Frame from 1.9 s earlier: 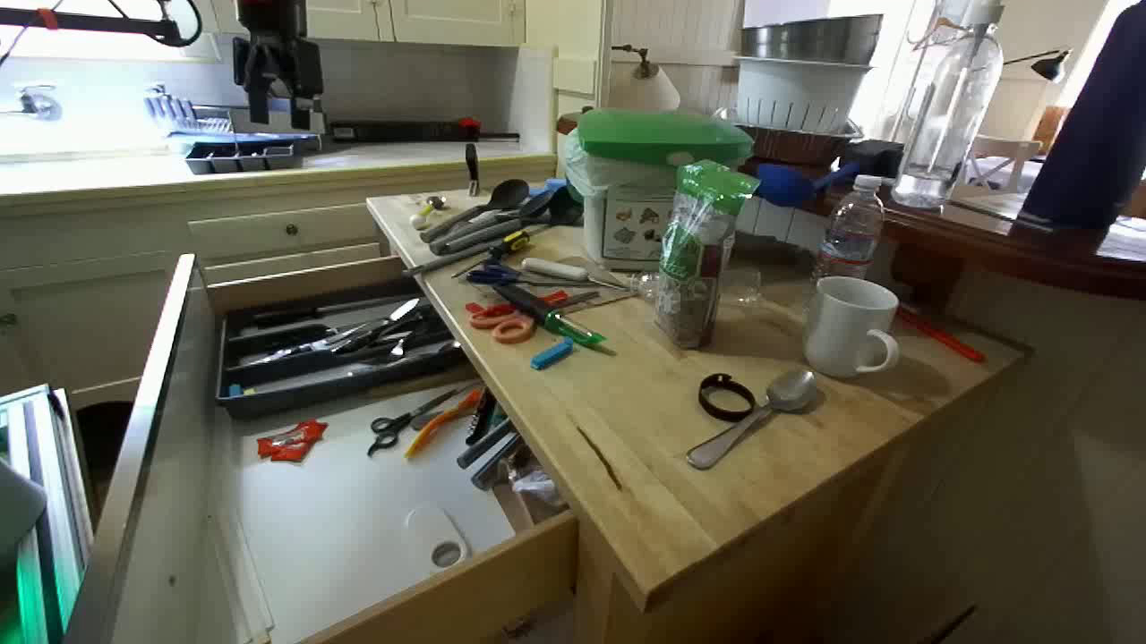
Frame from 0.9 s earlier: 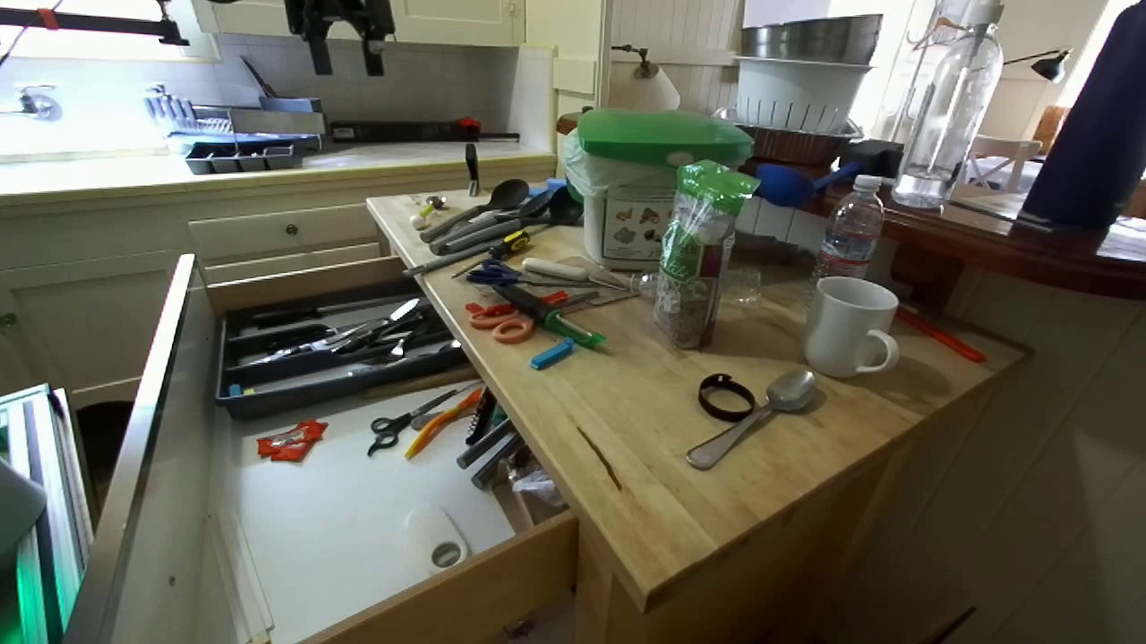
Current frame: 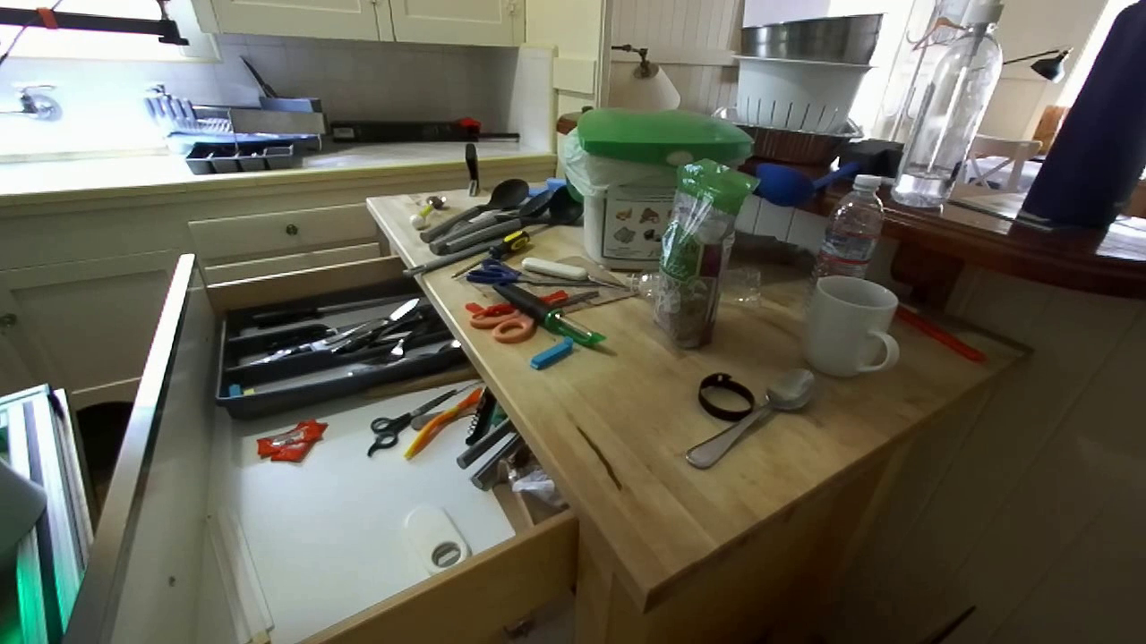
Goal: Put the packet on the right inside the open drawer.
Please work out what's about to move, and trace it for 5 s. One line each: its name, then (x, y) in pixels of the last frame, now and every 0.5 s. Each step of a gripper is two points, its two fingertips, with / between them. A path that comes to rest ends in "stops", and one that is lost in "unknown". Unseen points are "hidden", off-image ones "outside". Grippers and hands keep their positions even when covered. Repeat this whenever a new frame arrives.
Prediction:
gripper: outside outside outside outside outside (738, 65)/(649, 68) (764, 133)/(683, 139) (762, 150)/(682, 155) (742, 231)/(669, 229) (718, 282)/(669, 277) (710, 255)/(693, 255)

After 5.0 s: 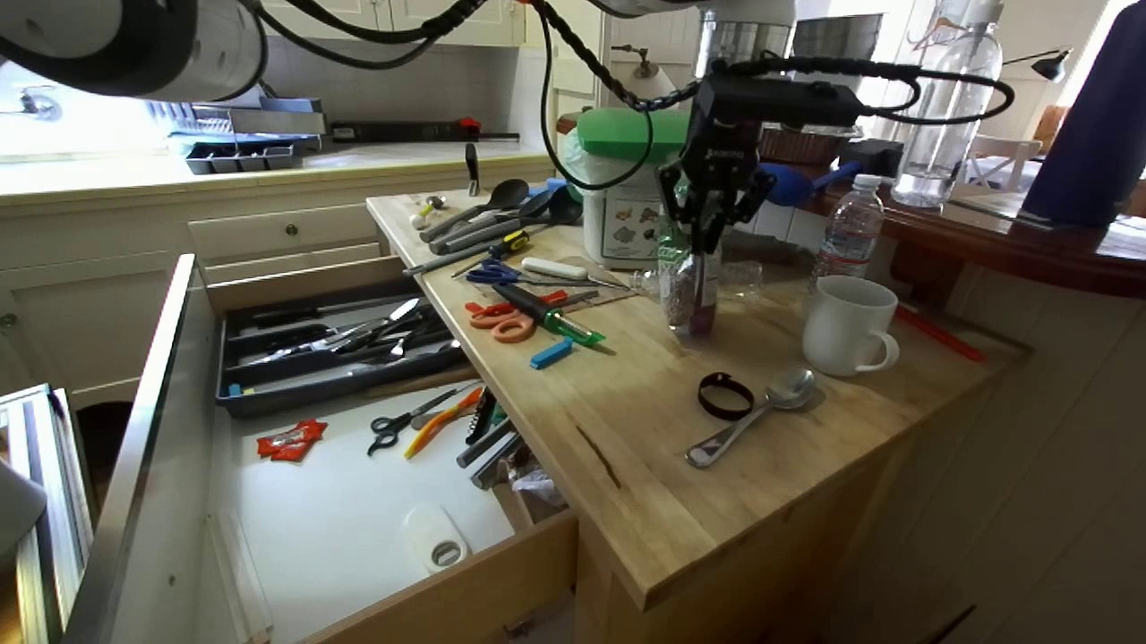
green and clear food packet: (691, 261) (700, 254) (698, 256) (695, 270) (693, 253) (693, 152) (657, 59) (593, 44) (431, 96) (370, 155) (349, 214)
gripper: (710, 255)/(693, 255) (734, 183)/(677, 187) (736, 220)/(664, 221) (721, 261)/(674, 261) (710, 256)/(683, 256) (711, 142)/(682, 145) (674, 27)/(641, 30) (608, 2)/(572, 3) (446, 67)/(404, 52) (339, 161)/(297, 146) (352, 227)/(315, 219)

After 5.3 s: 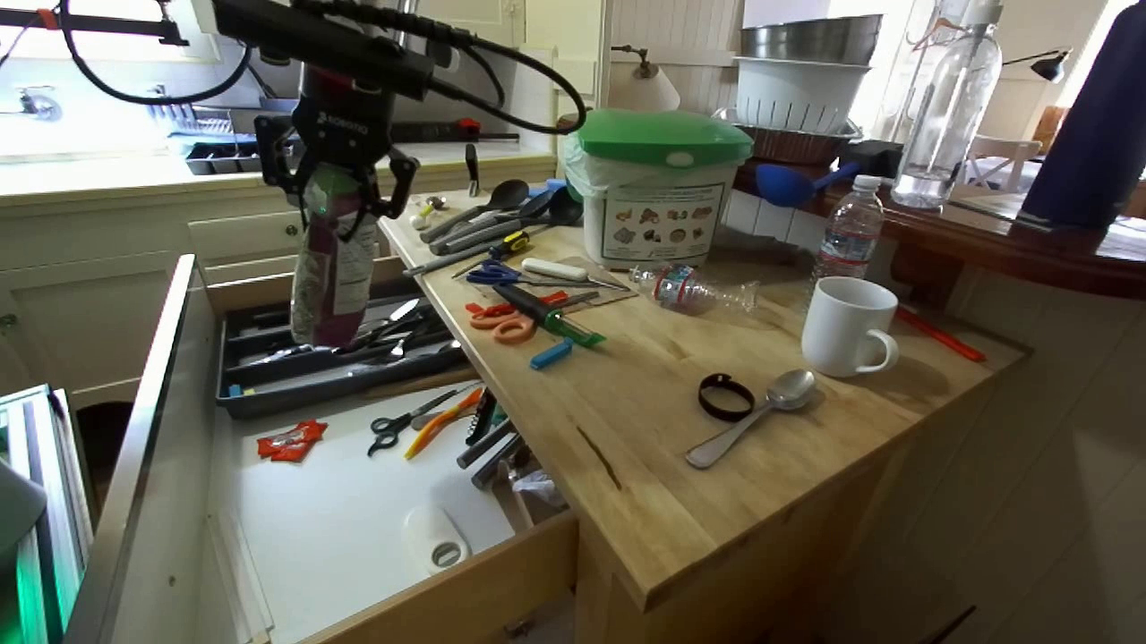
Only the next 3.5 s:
green and clear food packet: (335, 254) (325, 347) (314, 430) (294, 451) (306, 456) (323, 455) (361, 477) (367, 481)
gripper: (348, 246)/(311, 237) (330, 345)/(294, 335) (330, 418)/(297, 413) (306, 439)/(275, 432) (326, 447)/(279, 438) (387, 441)/(305, 436) (394, 389)/(310, 398) (355, 338)/(261, 344)

